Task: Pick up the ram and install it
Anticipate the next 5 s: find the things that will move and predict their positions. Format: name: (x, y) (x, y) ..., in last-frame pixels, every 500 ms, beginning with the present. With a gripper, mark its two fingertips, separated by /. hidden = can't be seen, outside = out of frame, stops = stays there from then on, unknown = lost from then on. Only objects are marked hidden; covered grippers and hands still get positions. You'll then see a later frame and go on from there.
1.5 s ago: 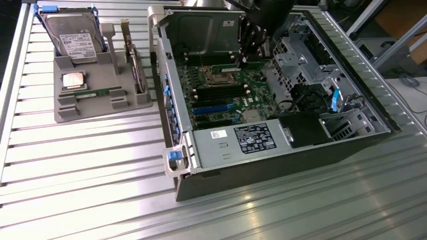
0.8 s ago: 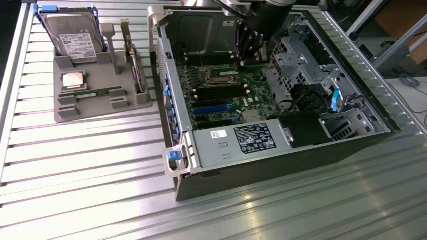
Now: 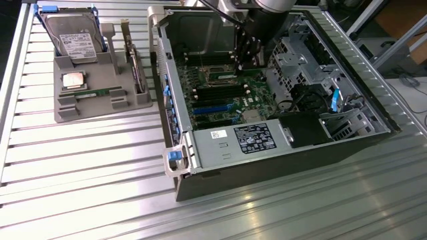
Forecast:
green RAM stick: (228, 76) (227, 78) (226, 80) (225, 82) (223, 84) (222, 86) (221, 88) (220, 90) (220, 93) stops
black robot gripper: (236, 74)/(236, 71) (235, 76)/(235, 74) (233, 79)/(233, 76) (232, 81)/(232, 78) (231, 83)/(231, 80) (229, 85)/(229, 82) (228, 86)/(228, 84) (227, 88)/(227, 86) stops

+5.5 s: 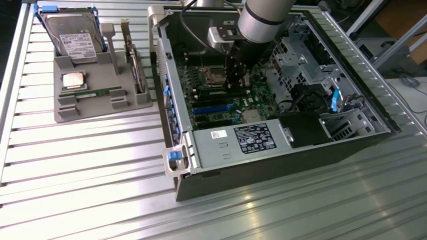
black robot gripper: (227, 91)/(227, 89) (227, 93)/(227, 86) (228, 91)/(227, 83) (228, 87)/(228, 80) (232, 87)/(231, 80) (240, 84)/(239, 77) (249, 80)/(247, 74) (256, 77)/(254, 71) (261, 75)/(259, 70) (265, 72)/(264, 67) (266, 70)/(265, 66)

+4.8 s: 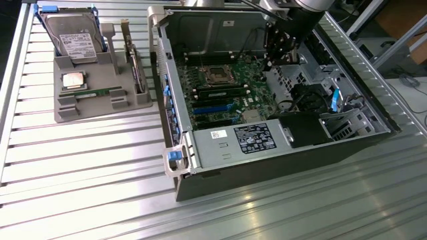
black robot gripper: (267, 69)/(266, 66) (264, 70)/(263, 67) (259, 73)/(258, 70) (253, 78)/(252, 75) (250, 82)/(250, 80) (248, 85)/(248, 82) (247, 87)/(247, 84) (247, 88)/(247, 85) (245, 88)/(245, 86) (240, 88)/(240, 85) (230, 88)/(230, 85)

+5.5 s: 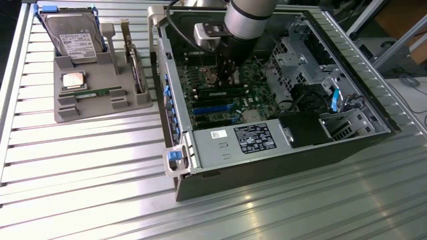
black robot gripper: (218, 89)/(218, 87) (211, 91)/(211, 88) (208, 91)/(208, 88) (210, 90)/(210, 88) (212, 90)/(212, 87) (218, 88)/(218, 86) (229, 88)/(229, 85) (239, 87)/(239, 84) (248, 86)/(248, 83) (256, 84)/(256, 81) (262, 80)/(261, 77)

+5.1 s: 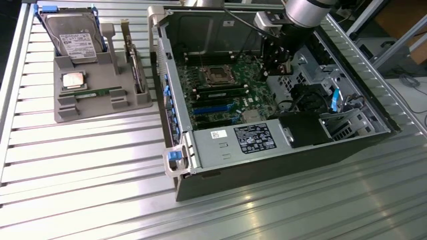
black robot gripper: (263, 79)/(262, 77) (265, 76)/(264, 74) (266, 73)/(266, 71) (268, 71)/(267, 69) stops

